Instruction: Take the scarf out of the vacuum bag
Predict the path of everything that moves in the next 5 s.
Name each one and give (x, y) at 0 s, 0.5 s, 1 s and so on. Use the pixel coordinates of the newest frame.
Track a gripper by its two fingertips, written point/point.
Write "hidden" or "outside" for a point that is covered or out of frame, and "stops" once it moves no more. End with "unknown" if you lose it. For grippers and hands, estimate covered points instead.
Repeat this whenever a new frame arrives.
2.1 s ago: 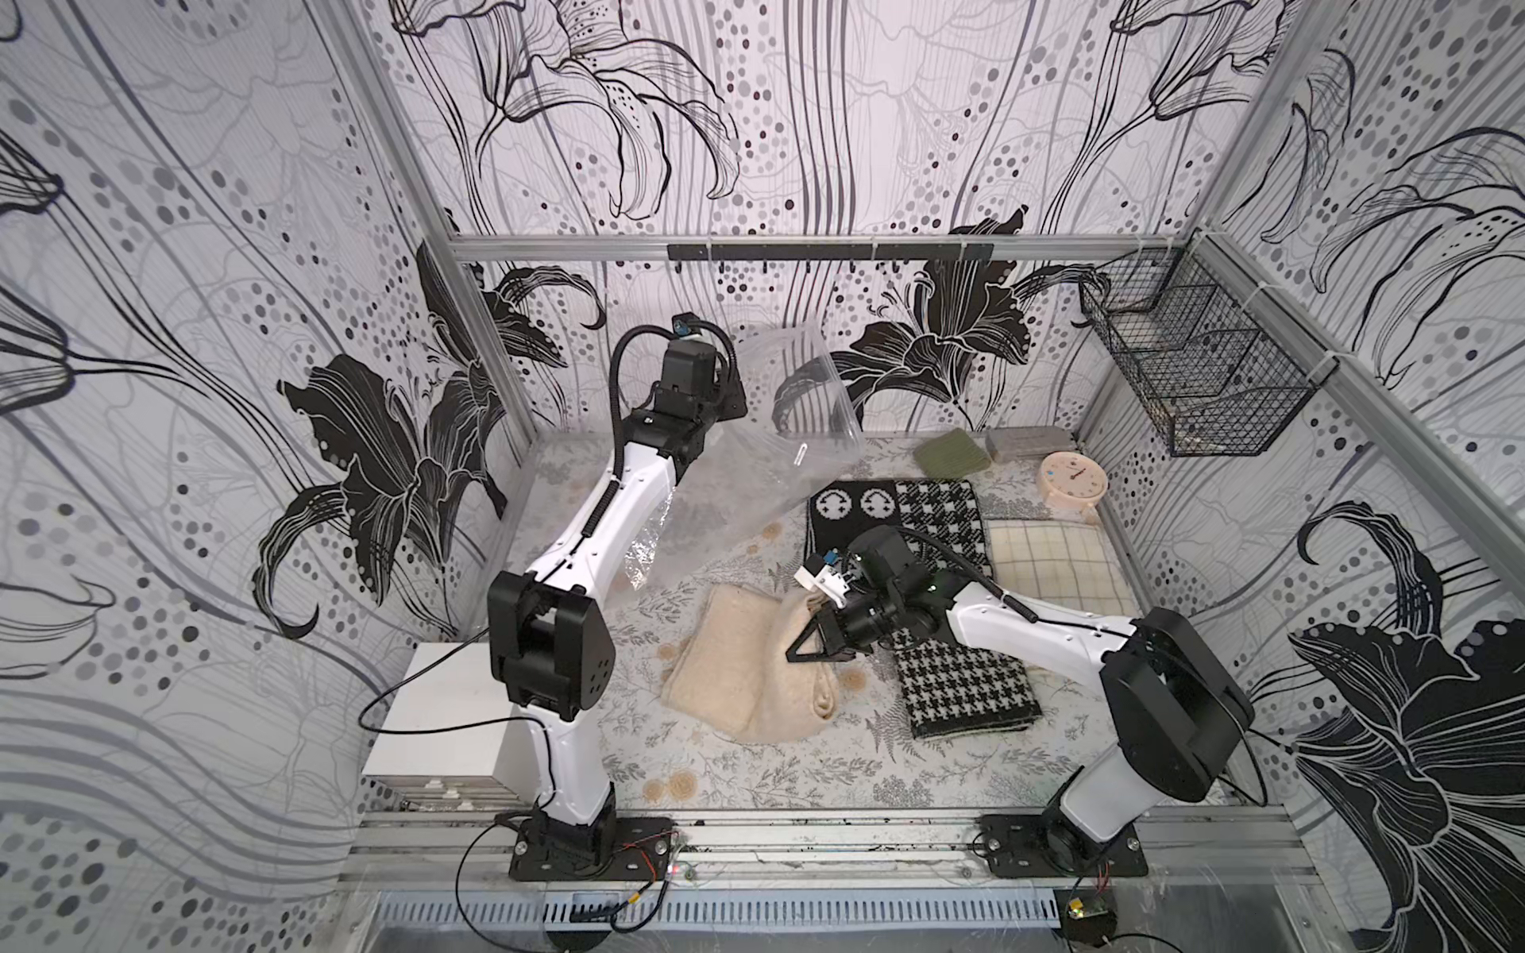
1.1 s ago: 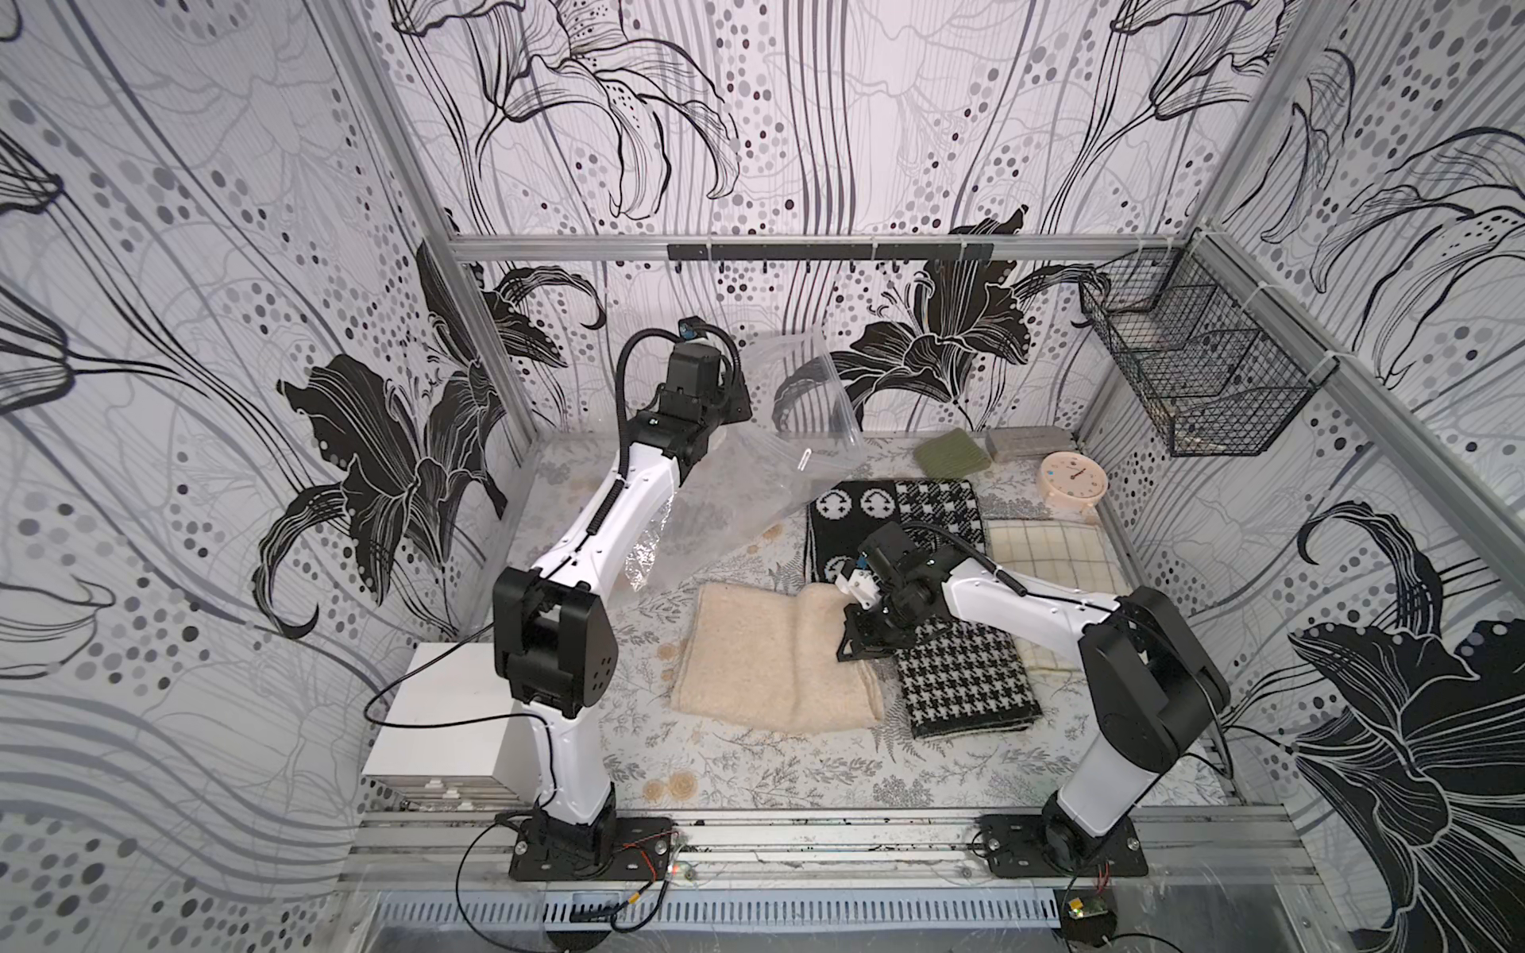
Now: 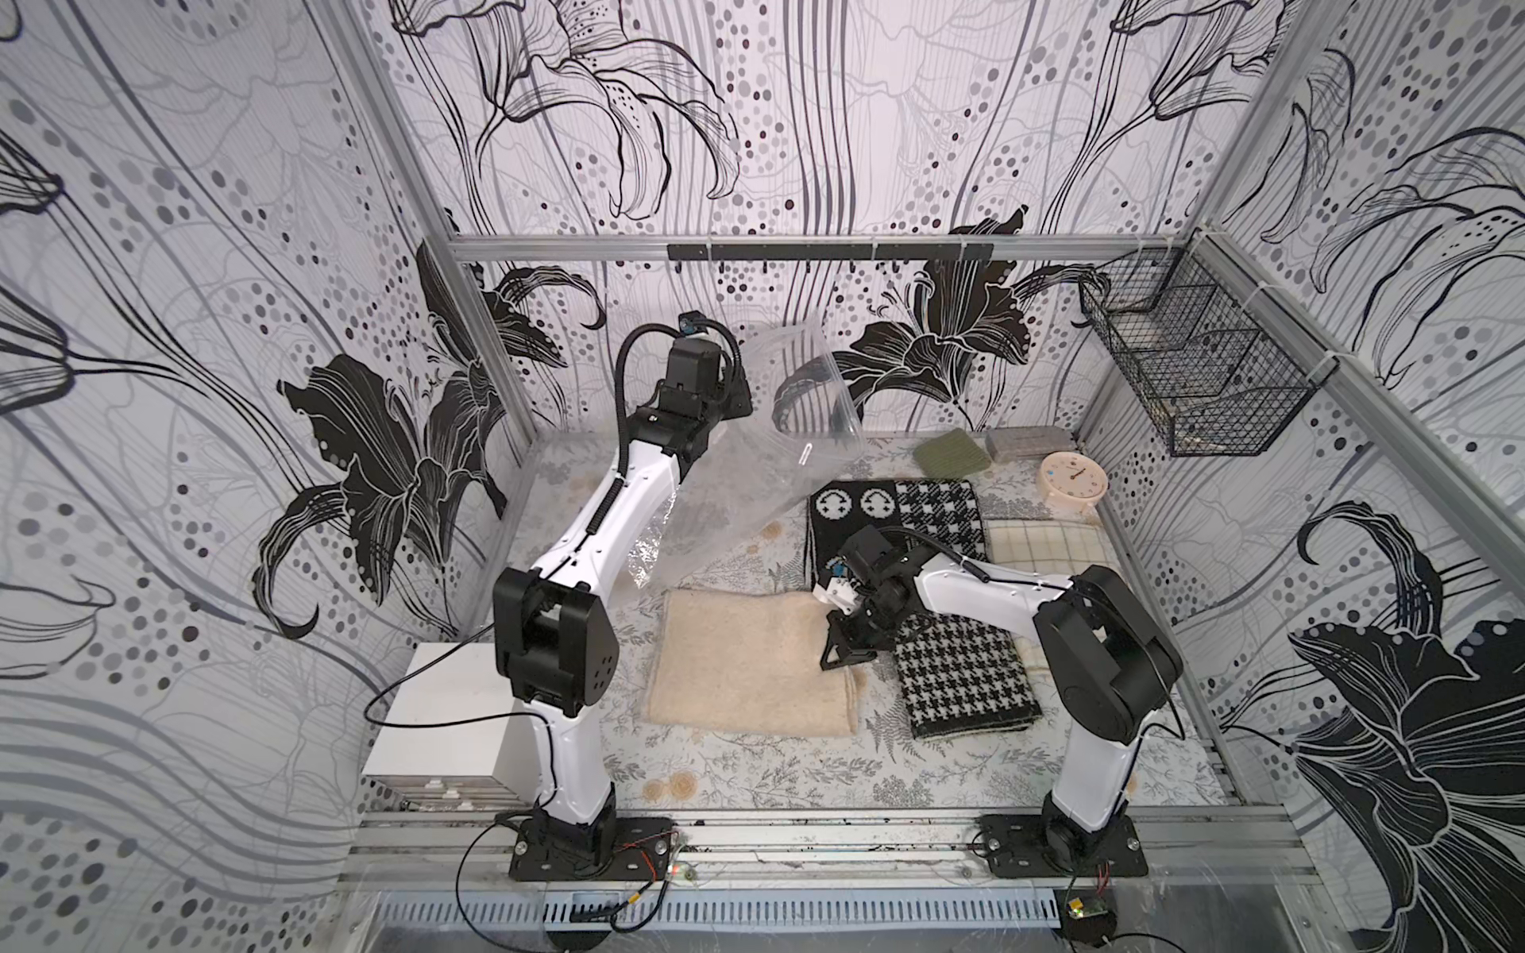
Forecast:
clear vacuum bag: (739, 455) (739, 455) (739, 455) (739, 455) (739, 455) (739, 455) (739, 455) (749, 481) (757, 503) stops
left gripper: (736, 374)/(743, 376) (736, 374)/(743, 376) (736, 374)/(743, 376) (736, 374)/(743, 376) (736, 374)/(743, 376) (736, 374)/(743, 376) (738, 374)/(745, 376) (762, 401)/(769, 405) (782, 428)/(791, 432) (767, 431)/(783, 437) (752, 435)/(775, 442)
right gripper: (820, 662)/(824, 669) (827, 667)/(832, 674) (827, 612)/(834, 619) (801, 612)/(809, 621) (783, 637)/(789, 645) (764, 650)/(769, 658) (790, 602)/(799, 613) (903, 537)/(907, 570) (967, 516)/(966, 561) (972, 512)/(968, 556) (978, 508)/(970, 551)

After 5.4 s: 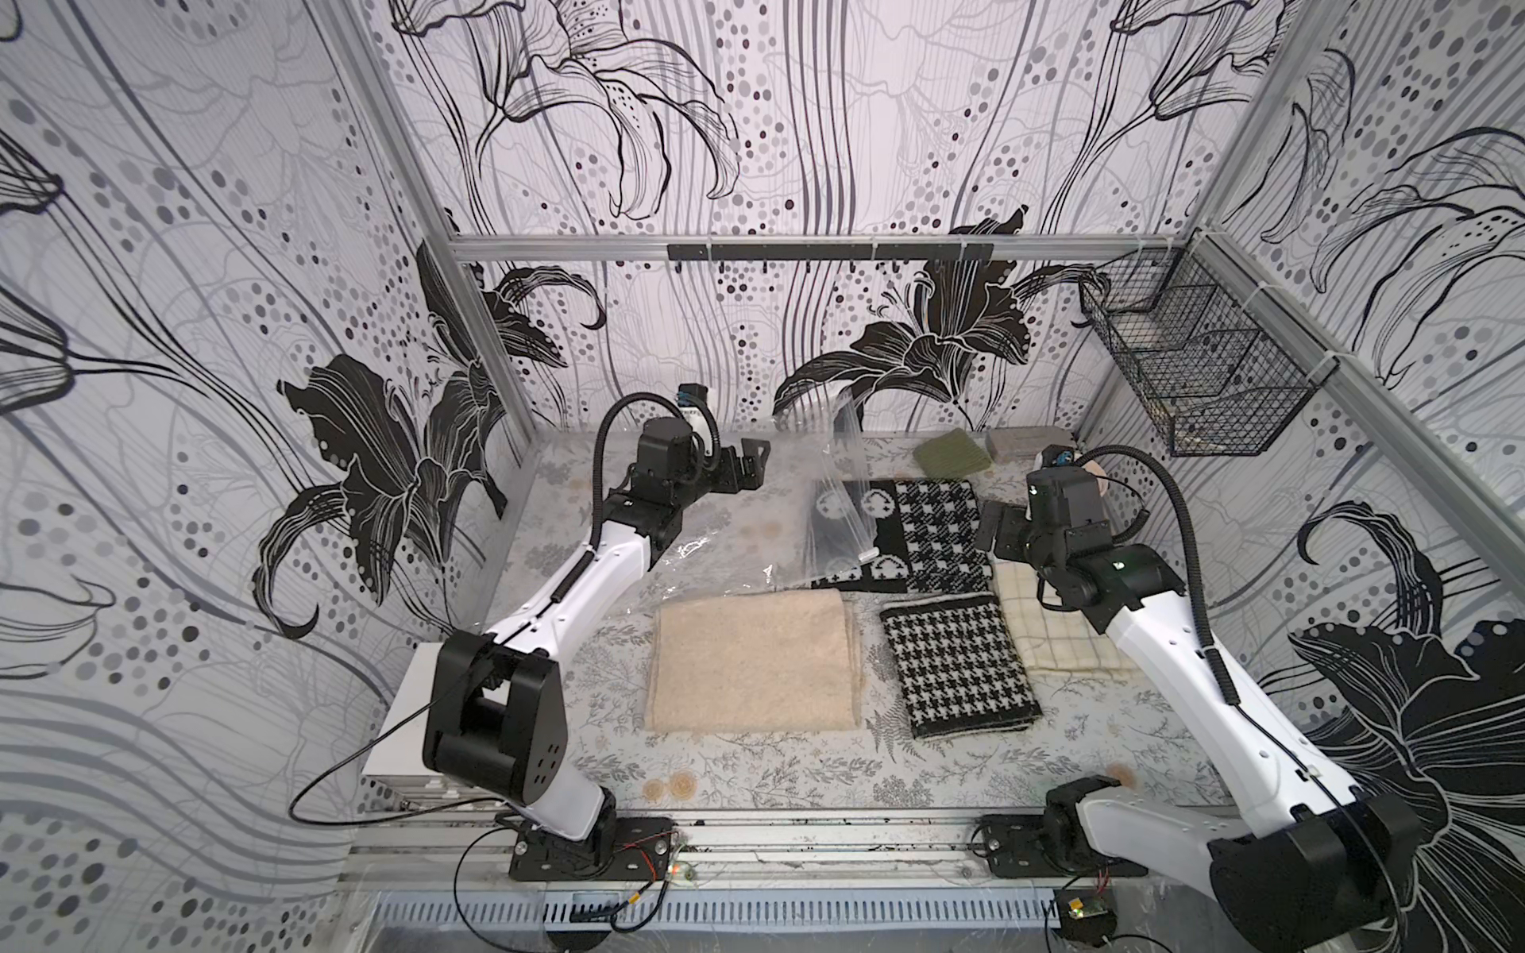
left gripper: (741, 438)/(770, 446) (720, 428)/(754, 434) (705, 422)/(746, 426) (664, 452)/(704, 455) (658, 469)/(698, 474) (624, 500)/(670, 503) (615, 510)/(662, 512) (586, 541)/(641, 541) (591, 547)/(645, 547) stops
right gripper: (982, 505)/(972, 548) (971, 501)/(962, 544) (958, 500)/(948, 543) (992, 508)/(982, 549) (1003, 517)/(994, 558) (998, 541)/(989, 579) (998, 548)/(984, 584) (991, 574)/(970, 598) stops

